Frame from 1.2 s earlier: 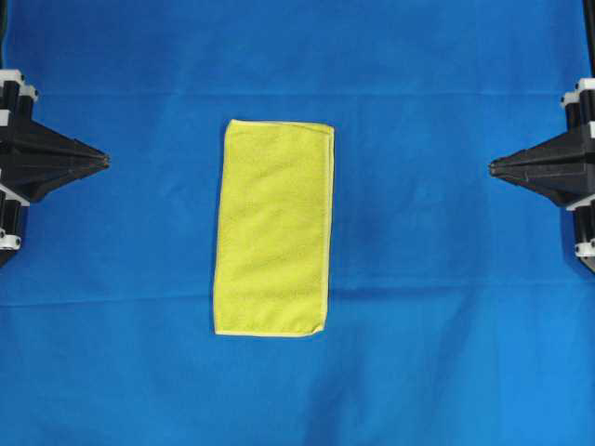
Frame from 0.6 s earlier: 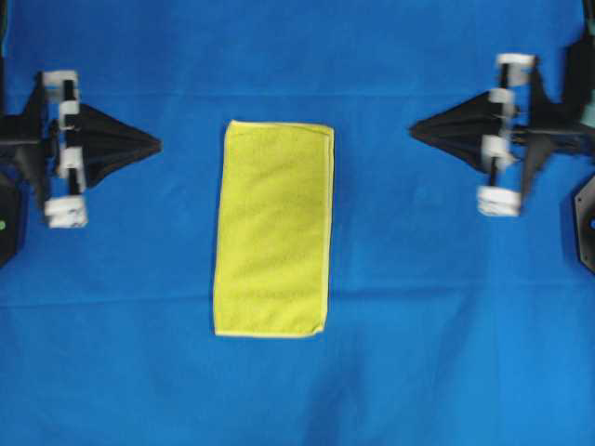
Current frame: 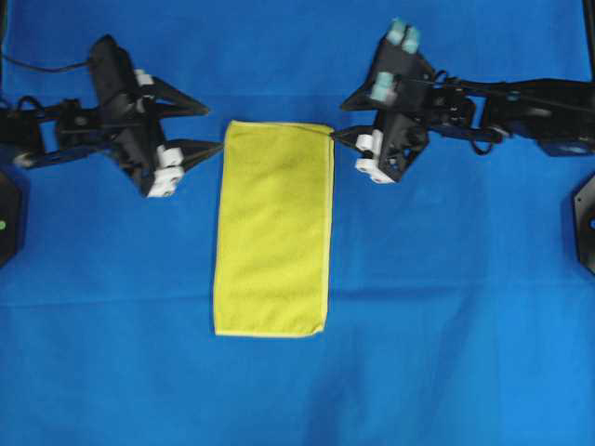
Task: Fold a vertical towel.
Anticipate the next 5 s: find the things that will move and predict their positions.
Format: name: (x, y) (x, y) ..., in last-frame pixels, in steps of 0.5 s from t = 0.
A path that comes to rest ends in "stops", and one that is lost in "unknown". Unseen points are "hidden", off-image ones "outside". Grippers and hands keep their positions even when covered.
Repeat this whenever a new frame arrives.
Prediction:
yellow towel: (274, 229) (274, 229) (276, 226) (276, 223) (279, 197) (282, 167) (280, 192) (280, 207) (281, 215) stops
robot's left gripper: (203, 126) (226, 132) (231, 132) (233, 127) (233, 82) (231, 68) (212, 131) (214, 213) (219, 234) (221, 236) (215, 271)
robot's right gripper: (348, 118) (331, 129) (335, 133) (335, 130) (345, 89) (345, 66) (353, 125) (350, 198) (345, 221) (342, 232) (345, 271)

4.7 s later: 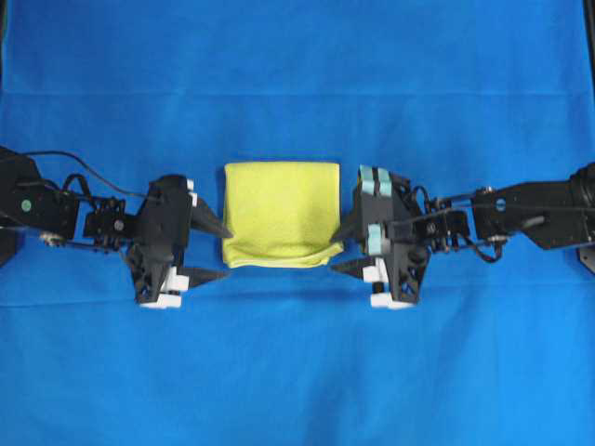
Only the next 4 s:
robot's left gripper: (218, 253) (209, 268) (147, 245) (45, 202) (16, 194) (23, 190) stops
robot's right gripper: (343, 253) (347, 266) (392, 241) (508, 203) (558, 195) stops

